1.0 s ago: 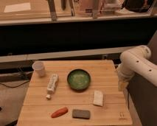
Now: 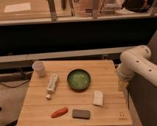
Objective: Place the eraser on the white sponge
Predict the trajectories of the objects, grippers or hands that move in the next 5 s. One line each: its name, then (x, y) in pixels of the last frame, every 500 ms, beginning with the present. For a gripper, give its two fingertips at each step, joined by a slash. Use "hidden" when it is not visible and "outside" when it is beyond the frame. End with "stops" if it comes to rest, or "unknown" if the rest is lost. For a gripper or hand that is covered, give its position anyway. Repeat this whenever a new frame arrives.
robot's right gripper: (121, 90)/(116, 72) (121, 90)/(116, 72) (121, 90)/(116, 72) (121, 90)/(116, 72) (117, 92)/(111, 74) (115, 94)/(108, 76) (108, 96)/(100, 78) (103, 97)/(93, 80) (101, 99)/(91, 82) (99, 98)/(87, 83) (99, 99)/(87, 84)

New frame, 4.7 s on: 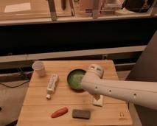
robot's right gripper: (99, 99)/(86, 83) (99, 99)/(87, 84) (100, 100)/(88, 85) (102, 101)/(89, 87) (105, 103)/(93, 88) (106, 103)/(93, 89) (107, 103)/(93, 90) (107, 103)/(93, 91) (107, 104)/(92, 92) (106, 104)/(91, 93) (105, 105)/(89, 95)

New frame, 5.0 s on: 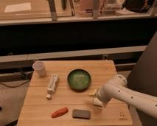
robot's right gripper: (105, 105)/(89, 95) (103, 107)/(87, 96) (100, 108)/(84, 98) (98, 109)/(82, 99) (97, 110)/(81, 100) (96, 112)/(80, 102) (96, 114)/(79, 104) (95, 115)/(79, 105) (95, 115)/(78, 106) (94, 115)/(77, 106) (94, 114)/(77, 105)

